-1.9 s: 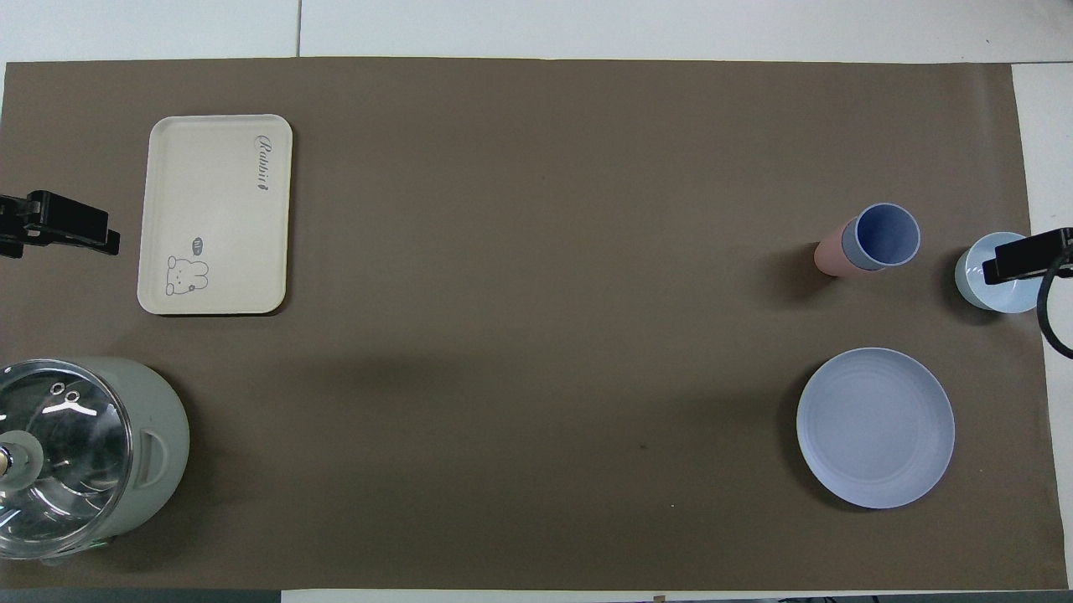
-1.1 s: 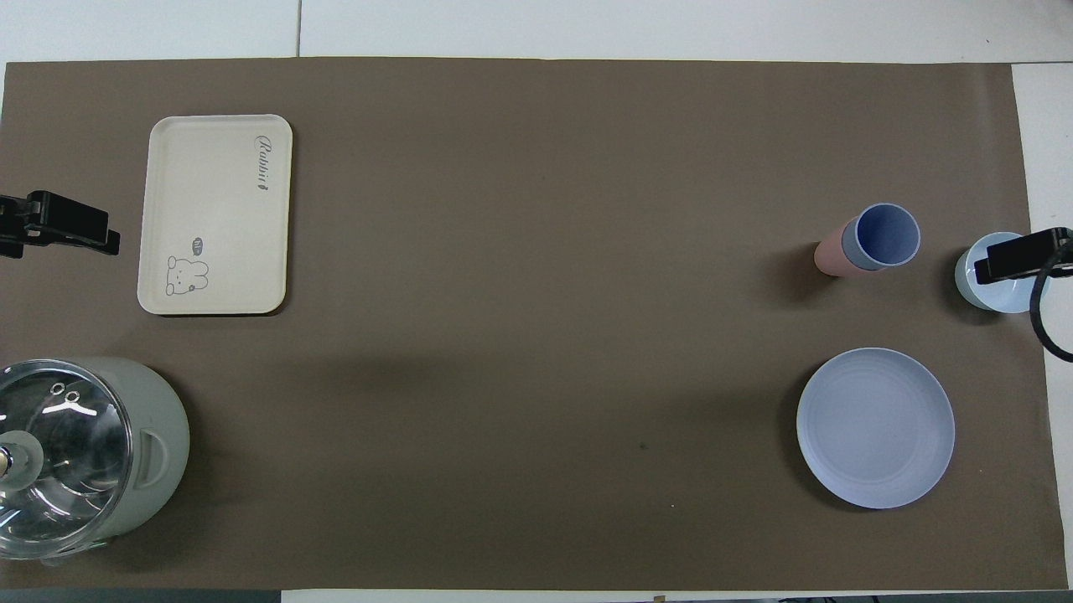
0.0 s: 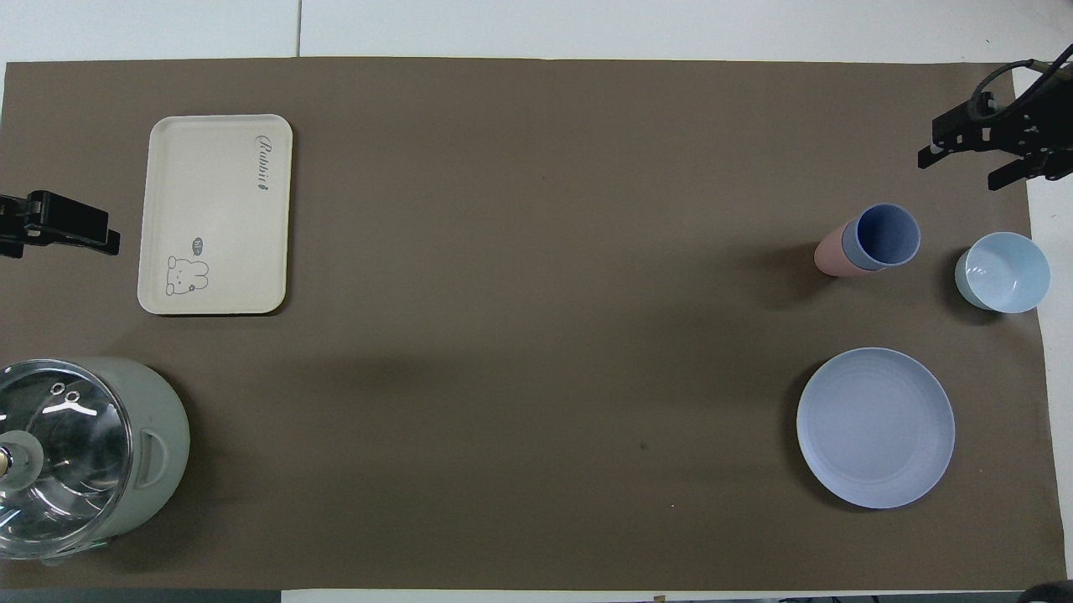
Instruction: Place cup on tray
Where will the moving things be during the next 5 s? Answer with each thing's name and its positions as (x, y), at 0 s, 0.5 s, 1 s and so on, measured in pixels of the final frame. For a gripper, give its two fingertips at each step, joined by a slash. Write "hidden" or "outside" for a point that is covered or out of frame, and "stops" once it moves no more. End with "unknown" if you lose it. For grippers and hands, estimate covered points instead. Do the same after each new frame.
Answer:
blue cup: (875, 240) (875, 240) (875, 240) (875, 240) (875, 240) (875, 240) (871, 244) (876, 239) (848, 234) (736, 228) (574, 225)
pink cup: (855, 246) (855, 246) (855, 246) (855, 246) (855, 246) (855, 246) (853, 250) (853, 245) (820, 243) (717, 243) (568, 247)
robot's right gripper: (988, 179)/(921, 159) (955, 187)/(902, 158) (927, 220)/(883, 178) (906, 253)/(865, 210) (891, 260)/(853, 213) (875, 265)/(840, 218) (853, 274)/(824, 231) (850, 271)/(824, 229) (831, 283)/(810, 236) (704, 275)/(683, 225) (562, 278)/(549, 223)

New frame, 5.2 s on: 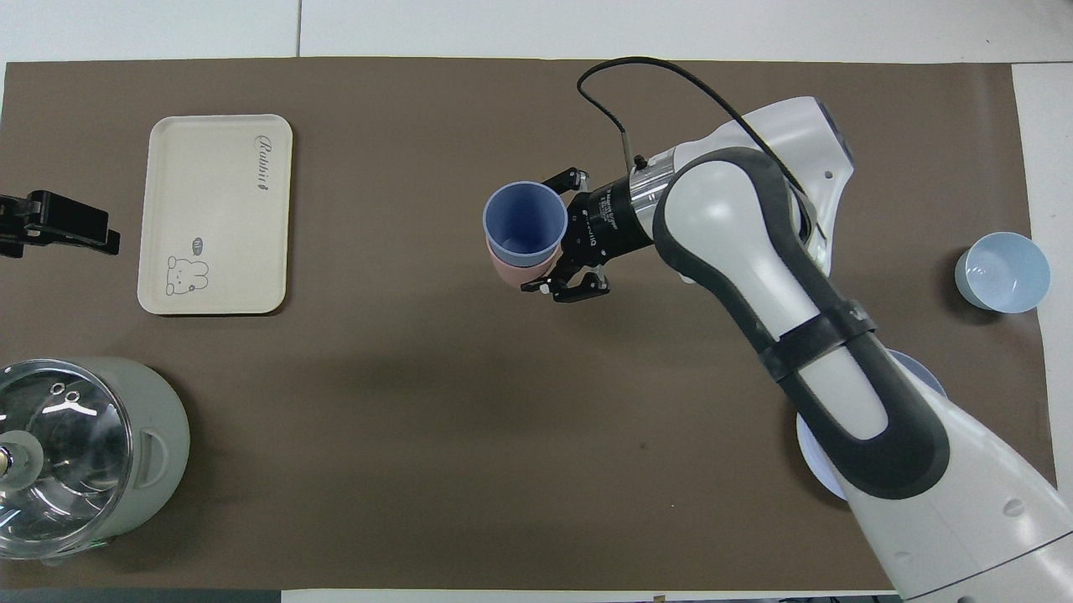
blue cup: (525, 224) (427, 263) (396, 275) (395, 275) (395, 274) (393, 262) (348, 232) (250, 203) (206, 211) (190, 215) (189, 205)
pink cup: (523, 248) (434, 275) (407, 283) (407, 283) (408, 283) (410, 279) (429, 269) (547, 237) (748, 231) (841, 244) (851, 244)
robot's left gripper: (109, 243)/(20, 247) (150, 245)/(61, 257) (344, 233)/(269, 267) (368, 250)/(295, 286) (370, 269)/(349, 280) (364, 275)/(360, 277) (326, 249)/(321, 252) (189, 210)/(185, 213) (170, 215)/(166, 217) (166, 228)/(162, 230) (157, 212)/(154, 213)
robot's right gripper: (524, 286)/(514, 230) (435, 318)/(433, 262) (409, 326)/(411, 269) (411, 324)/(412, 267) (410, 324)/(413, 267) (413, 319)/(416, 262) (418, 316)/(421, 260) (542, 270)/(538, 216) (744, 263)/(731, 210) (858, 278)/(838, 228) (844, 273)/(820, 229)

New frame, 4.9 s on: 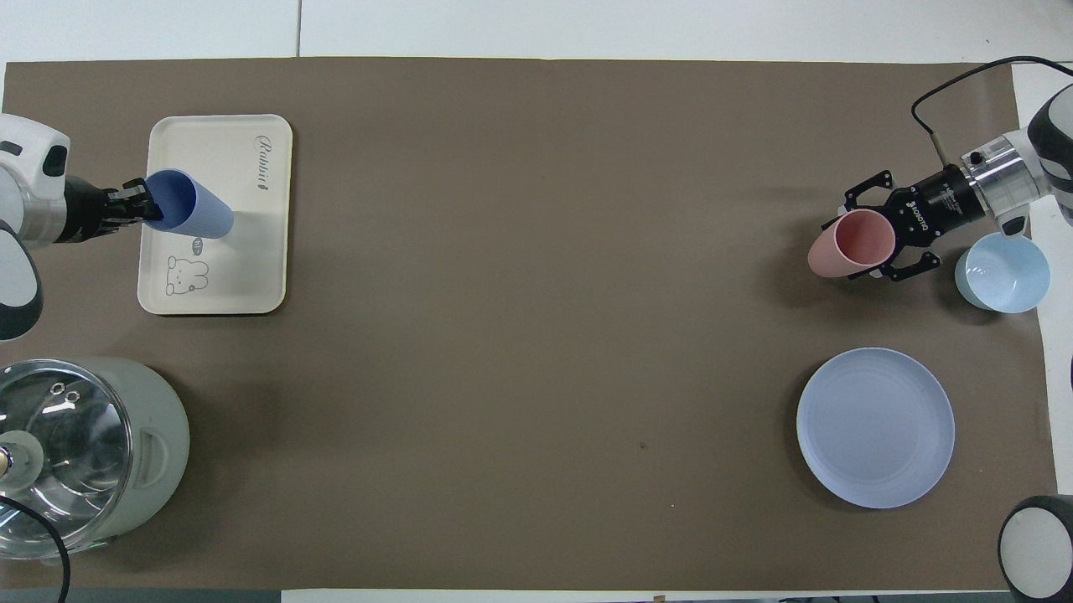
robot's left gripper: (154, 211)/(151, 213) (163, 215)/(159, 217) (170, 213)/(154, 220) (142, 200)/(75, 217) (120, 240)/(40, 242) (132, 268)/(42, 259) (121, 277)/(32, 270) (116, 287)/(28, 282) stops
robot's right gripper: (847, 274)/(822, 230) (843, 271)/(817, 229) (840, 275)/(814, 234) (843, 279)/(813, 232) (867, 286)/(835, 237) (945, 280)/(906, 231) (1013, 232)/(950, 197) (1061, 221)/(977, 192) outside/(977, 269) outside/(996, 308) outside/(1000, 287)

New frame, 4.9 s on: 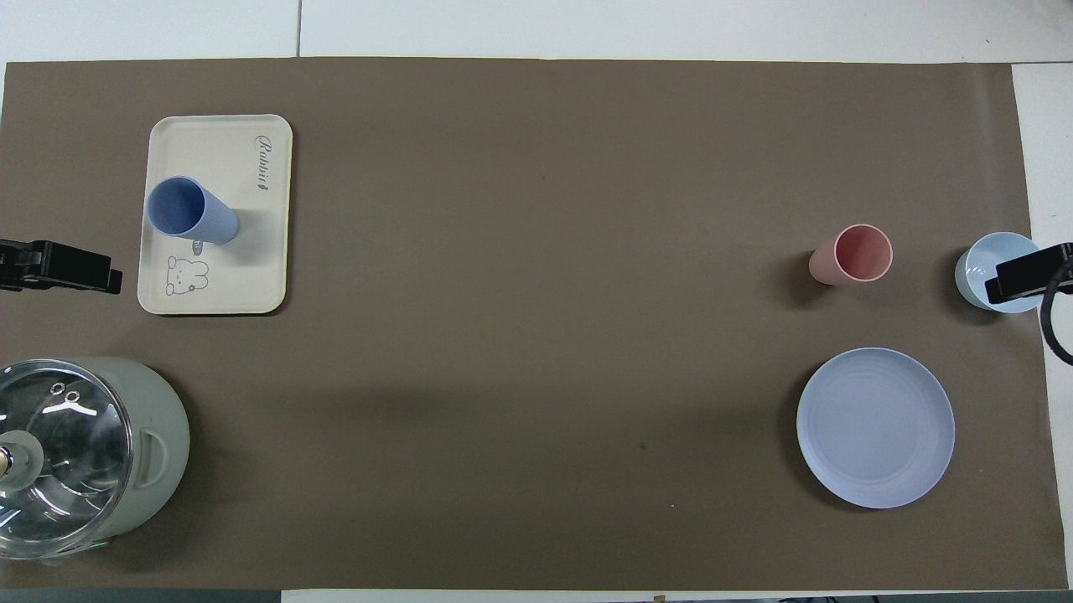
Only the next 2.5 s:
robot's right gripper: outside/(995, 292) (1071, 274)/(978, 284) (1070, 275)/(976, 285) outside/(979, 285) outside/(990, 293) outside/(987, 278)

